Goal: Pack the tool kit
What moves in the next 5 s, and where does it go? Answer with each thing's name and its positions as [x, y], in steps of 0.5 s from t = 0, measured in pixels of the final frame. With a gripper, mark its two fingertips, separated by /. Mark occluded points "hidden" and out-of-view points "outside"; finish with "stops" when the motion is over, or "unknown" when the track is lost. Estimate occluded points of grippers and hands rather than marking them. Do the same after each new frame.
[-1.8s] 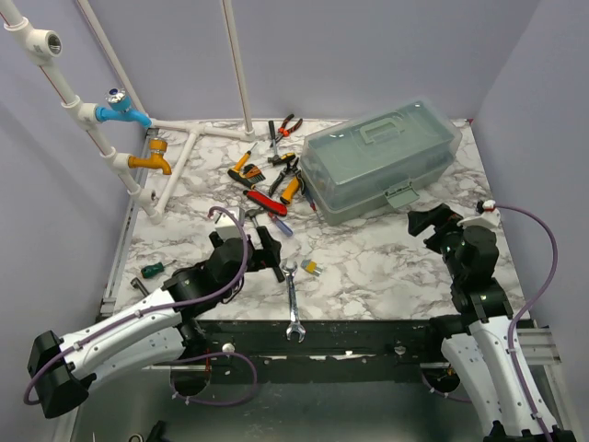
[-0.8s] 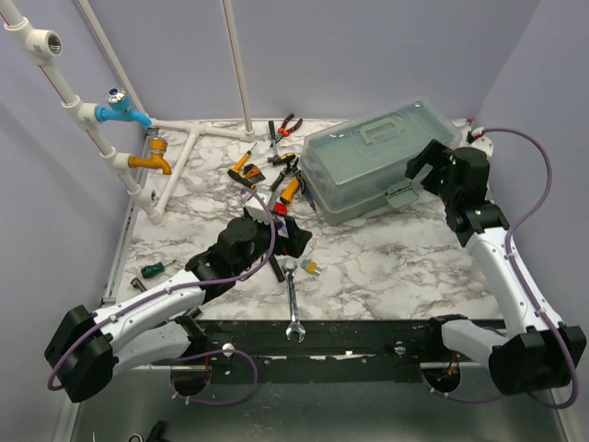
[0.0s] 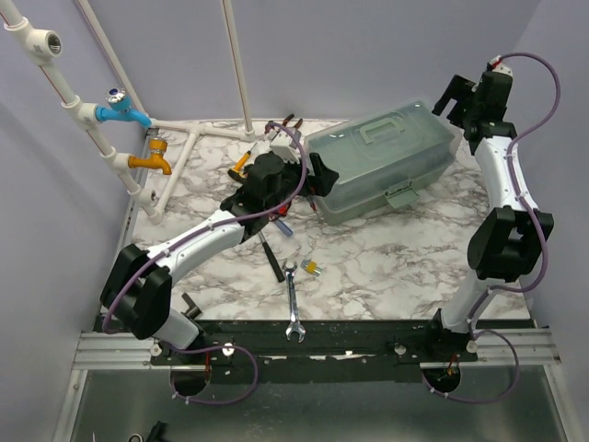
green toolbox with clear lid: [379, 161] [372, 168] [368, 176] [369, 183] [370, 183] [374, 185] [380, 192] stops
robot's left gripper: [309, 170]/[337, 173] [304, 157]/[330, 157] [295, 140]/[319, 139] [302, 137]/[327, 138] [284, 169]/[310, 174] [306, 185]/[329, 189] [327, 156]/[348, 158] [317, 169]/[338, 174] [300, 204]/[319, 202] [306, 207]/[321, 205] [308, 212]/[322, 210]
robot's right gripper: [436, 105]/[464, 118] [427, 119]/[448, 132] [418, 170]/[441, 183] [430, 157]/[458, 172] [418, 129]/[445, 142] [397, 133]/[419, 142] [401, 172]/[424, 181] [403, 172]/[430, 182] [384, 163]/[405, 165] [376, 171]/[393, 171] [393, 162]/[412, 162]

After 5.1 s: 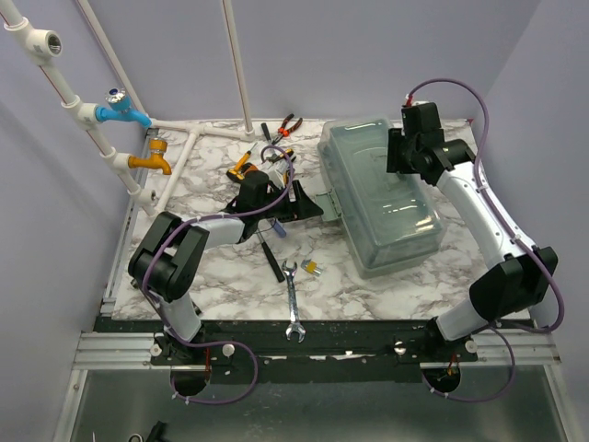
green toolbox with clear lid: [382, 196] [382, 196] [382, 196] [382, 196] [382, 196] [382, 196] [382, 196] [382, 196] [382, 196] [379, 196] [367, 194]
robot's left gripper: [308, 212]/[322, 210] [305, 206]/[321, 207] [303, 206]/[320, 208] [303, 206]/[320, 207] [310, 192]/[331, 195] [324, 169]/[349, 172] [321, 167]/[347, 169] [325, 166]/[352, 168] [325, 165]/[352, 168] [327, 168]/[353, 172] [331, 169]/[356, 173]
robot's right gripper: [392, 165]/[411, 164] [395, 166]/[418, 165] [395, 168]/[417, 163] [376, 153]/[402, 144] [388, 151]/[424, 155] [384, 158]/[410, 173] [385, 165]/[410, 182] [386, 162]/[413, 179] [382, 167]/[410, 183] [379, 165]/[405, 183] [367, 162]/[386, 178]

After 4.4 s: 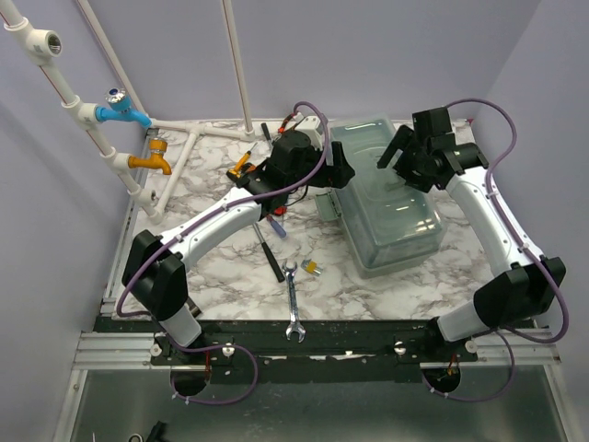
green toolbox with clear lid: [382, 196] [370, 195] [358, 193] [347, 192] [347, 192] [347, 192] [347, 192] [347, 192] [348, 187] [353, 184] [359, 181]
robot's left gripper: [327, 168]/[353, 172] [330, 169]/[356, 173] [329, 165]/[352, 168] [340, 170]/[358, 173] [320, 167]/[338, 168] [309, 167]/[326, 168] [275, 178]/[297, 175] [268, 189]/[288, 183] [277, 193]/[289, 188] [284, 190]/[287, 189] [285, 188]/[287, 187]
robot's right gripper: [379, 166]/[405, 183] [369, 162]/[388, 178] [361, 160]/[376, 175] [351, 156]/[361, 169] [344, 159]/[353, 172] [347, 155]/[361, 164] [350, 164]/[351, 164] [351, 164]/[352, 164] [357, 157]/[358, 157] [376, 150]/[378, 150] [403, 144]/[405, 144]

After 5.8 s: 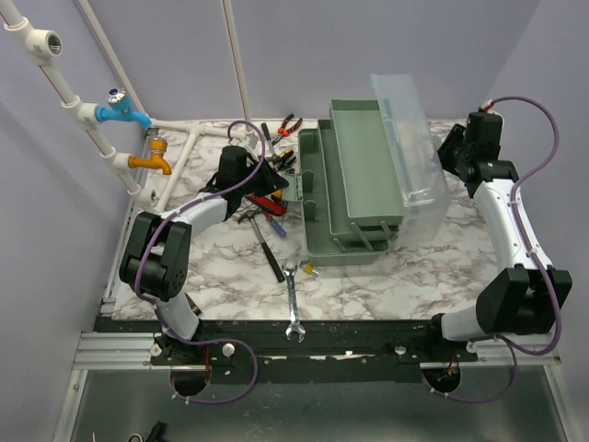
green toolbox with clear lid: [370, 180] [372, 180] [371, 185] [379, 187] [382, 193] [385, 194] [408, 196] [421, 196] stops
robot's left gripper: [284, 183]/[286, 182] [283, 185]/[285, 184] [284, 187]/[286, 186] [283, 186]/[285, 185] [280, 186]/[282, 185] [281, 186]/[283, 186] [310, 199]/[313, 198] [286, 183]/[312, 179] [233, 216]/[263, 207] [239, 241]/[263, 232] [213, 247]/[237, 234]
robot's right gripper: [437, 156]/[449, 162] [443, 160]/[468, 174] [440, 150]/[465, 165] [457, 155]/[478, 177] [461, 175]/[479, 197] [474, 146]/[497, 169] [446, 130]/[472, 147] [399, 158]/[420, 168] [309, 201]/[332, 198] [294, 208]/[317, 204] [283, 220]/[301, 215]

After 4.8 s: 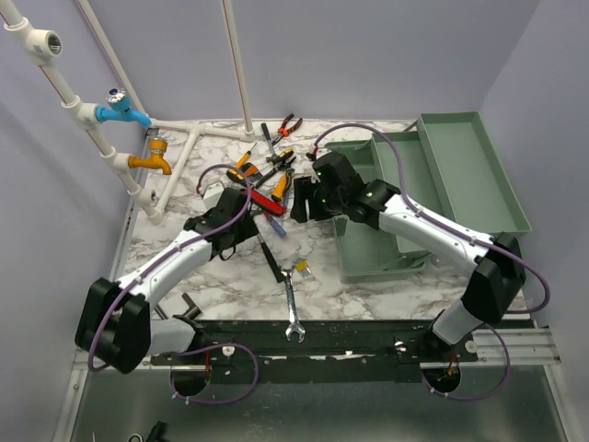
blue-handled screwdriver: [271, 220] [271, 220] hidden hidden hidden hidden [364, 243] [368, 243] stops
robot's left gripper: [225, 240]/[248, 229] [209, 248]/[234, 237] [212, 244]/[236, 238] [213, 242]/[237, 236] [217, 240]/[241, 236] [218, 240]/[242, 236] [219, 241]/[243, 237] [220, 242]/[244, 238] [221, 242]/[247, 239] [221, 243]/[247, 237] [228, 219]/[255, 204]
robot's right gripper: [292, 215]/[311, 210] [271, 225]/[287, 219] [276, 233]/[284, 230] [283, 228]/[289, 226] [318, 215]/[324, 213] [362, 238]/[369, 237] [360, 248]/[369, 247] [344, 215]/[365, 212] [286, 201]/[310, 191] [254, 194]/[274, 182] [273, 180]/[294, 169]

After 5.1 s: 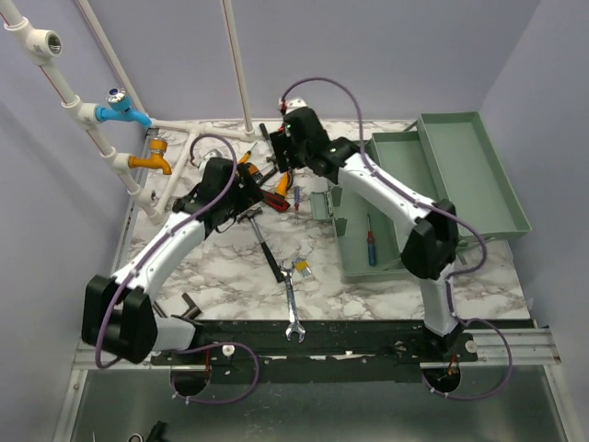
blue-handled screwdriver: [371, 242] [371, 242] [371, 242] [371, 242] [371, 242] [371, 242] [375, 243] [384, 244] [392, 245] [399, 245] [399, 245]
red utility knife: [267, 198] [267, 198] [267, 198] [265, 200] [261, 197] [303, 177] [351, 174] [356, 198] [361, 222] [364, 231] [364, 231]
robot's left gripper: [235, 210]/[261, 193] [249, 200]/[272, 181] [262, 207]/[281, 191] [268, 209]/[274, 202] [263, 209]/[264, 208] [294, 188]/[297, 187] [377, 178]/[380, 177] [365, 204]/[368, 203] [350, 219]/[375, 216] [302, 170]/[332, 173] [274, 172]/[303, 177]
robot's right gripper: [282, 160]/[306, 151] [324, 127]/[353, 122] [332, 122]/[362, 119] [335, 124]/[366, 121] [336, 122]/[366, 119] [349, 119]/[381, 119] [403, 109]/[437, 118] [402, 132]/[435, 141] [399, 137]/[431, 146] [395, 138]/[427, 146] [386, 140]/[418, 146]

